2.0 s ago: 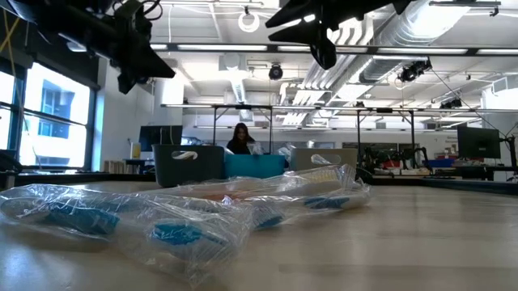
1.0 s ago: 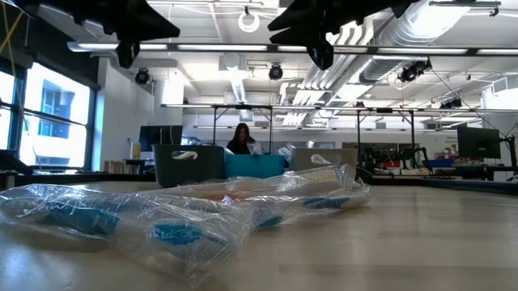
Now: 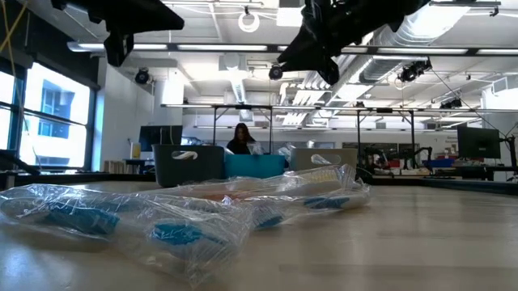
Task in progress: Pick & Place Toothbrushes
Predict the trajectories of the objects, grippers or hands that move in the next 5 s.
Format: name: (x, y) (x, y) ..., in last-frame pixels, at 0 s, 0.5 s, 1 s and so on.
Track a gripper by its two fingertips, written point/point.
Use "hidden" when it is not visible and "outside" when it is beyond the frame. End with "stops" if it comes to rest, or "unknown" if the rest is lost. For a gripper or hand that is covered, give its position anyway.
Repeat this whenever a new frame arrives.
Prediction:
wrapped blue toothbrush: (121, 207) (121, 207) (121, 207) (121, 207) (121, 207) (121, 207) (121, 207) (121, 207) (124, 176) (128, 138) (131, 100)
robot's left gripper: (183, 23)/(183, 23) (185, 20)/(185, 20) (183, 37)/(183, 37) (148, 112)/(148, 112) (127, 165)/(127, 165) (144, 146)/(144, 146) (131, 145)/(123, 143) (121, 194)/(87, 194) (112, 209)/(93, 209) (111, 175)/(109, 175) (121, 106)/(120, 106)
robot's right gripper: (279, 62)/(281, 69) (295, 81)/(298, 87) (302, 86)/(305, 92) (304, 88)/(307, 94) stops

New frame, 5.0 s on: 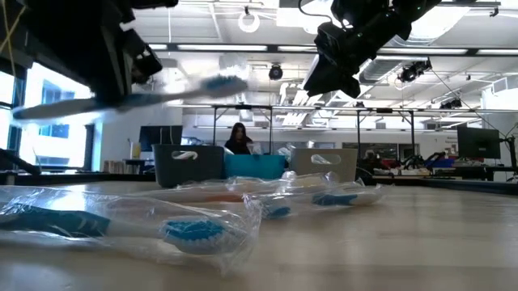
wrapped blue toothbrush: (131, 100) (171, 83) (210, 65) (226, 75) (241, 85) (253, 101) (258, 116) (259, 119) (256, 127) (251, 141) (252, 147)
robot's left gripper: (121, 106)/(120, 106) (178, 71)/(178, 70) (215, 68)/(216, 68) (237, 70)/(237, 70) (237, 75)/(237, 74) (255, 104)/(255, 103) (258, 120)/(259, 120) (261, 118)/(261, 117) (259, 128)/(259, 127) (254, 141)/(254, 141) (249, 147)/(255, 144)
robot's right gripper: (305, 90)/(308, 95) (305, 90)/(308, 95) (306, 91)/(308, 96) (304, 91)/(307, 95) (295, 79)/(299, 83) (294, 73)/(297, 76) (302, 62)/(306, 64) (305, 61)/(309, 62) (308, 63)/(313, 63) stops

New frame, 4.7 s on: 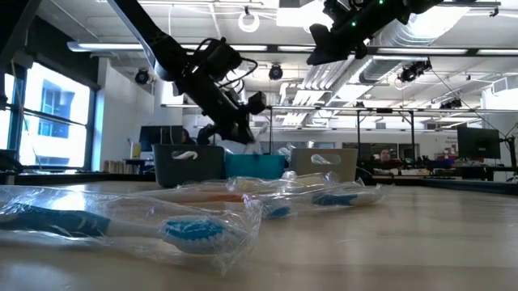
robot's left gripper: (253, 144)/(253, 143) (248, 146)/(258, 141) (249, 131)/(257, 125) (247, 99)/(248, 99) (228, 89)/(228, 89) (200, 74)/(200, 74) (185, 51)/(185, 51) (179, 62)/(179, 62) (196, 62)/(196, 62) (206, 64)/(206, 64) (211, 75)/(212, 65)
robot's right gripper: (308, 63)/(313, 64) (309, 64)/(313, 64) (309, 64)/(313, 64) (309, 64)/(313, 64) (309, 64)/(313, 64) (310, 65)/(314, 66) (297, 60)/(300, 64) (308, 49)/(311, 53) (312, 31)/(315, 38) (313, 21)/(316, 30) (314, 23)/(317, 32)

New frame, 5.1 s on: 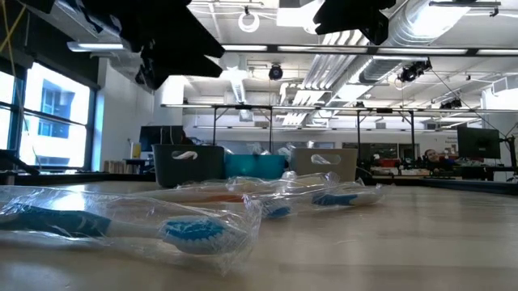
wrapped orange toothbrush: (220, 196) (220, 196) (220, 196) (220, 196) (220, 196) (220, 196) (222, 197) (227, 180) (233, 107) (232, 83) (228, 75)
robot's left gripper: (220, 71)/(222, 53) (231, 112)/(236, 95) (224, 157)/(229, 148) (210, 187)/(212, 177) (201, 199)/(201, 193) (209, 211)/(210, 206) (208, 212)/(209, 210) (207, 201)/(207, 200) (244, 97)/(244, 96) (243, 60)/(243, 59) (238, 75)/(238, 74)
robot's right gripper: (314, 24)/(317, 32) (317, 27)/(319, 36) (319, 31)/(322, 39) (320, 32)/(322, 40) (320, 32)/(322, 40) (320, 32)/(323, 40) (320, 32)/(323, 40) (324, 38)/(326, 45) (330, 46)/(332, 52) (329, 49)/(331, 55) (317, 66)/(320, 69)

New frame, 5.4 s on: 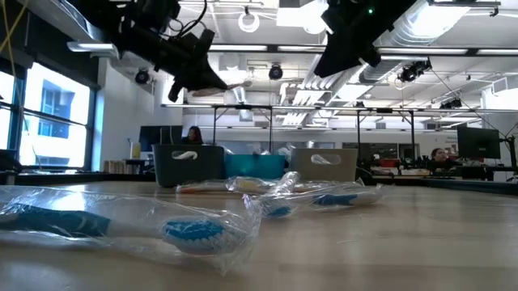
wrapped orange toothbrush: (220, 88) (202, 120) (197, 148) hidden hidden hidden hidden hidden hidden hidden hidden
robot's left gripper: (226, 88)/(227, 87) (206, 120)/(207, 120) (204, 148)/(204, 148) (201, 152)/(206, 151) (213, 141)/(222, 137) (218, 124)/(226, 121) (222, 117)/(230, 114) (234, 108)/(242, 103) (236, 108)/(243, 102) (234, 108)/(242, 103) (231, 99)/(239, 96)
robot's right gripper: (316, 74)/(321, 77) (317, 77)/(321, 79) (317, 77)/(321, 79) (317, 78)/(321, 78) (316, 76)/(320, 77) (316, 76)/(319, 77) (309, 66)/(313, 67) (301, 50)/(305, 52) stops

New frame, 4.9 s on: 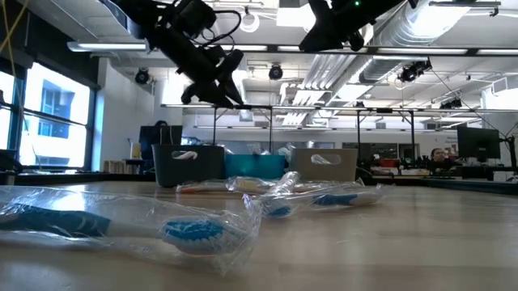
robot's left gripper: (234, 106)/(241, 102) (225, 83)/(231, 79) (206, 58)/(210, 53) (195, 49)/(199, 44) (194, 52)/(199, 45) (194, 52)/(199, 45) (195, 51)/(199, 44) (195, 51)/(199, 45) (197, 49)/(200, 41) (198, 43)/(199, 30) (197, 42)/(198, 28)
robot's right gripper: (300, 49)/(304, 51) (299, 45)/(303, 47) (298, 44)/(303, 46) (298, 44)/(303, 46) (298, 44)/(303, 46) (299, 44)/(303, 46) (293, 38)/(297, 41) (288, 29)/(292, 34) outside/(284, 4) (302, 26)/(302, 36) (304, 26)/(307, 36)

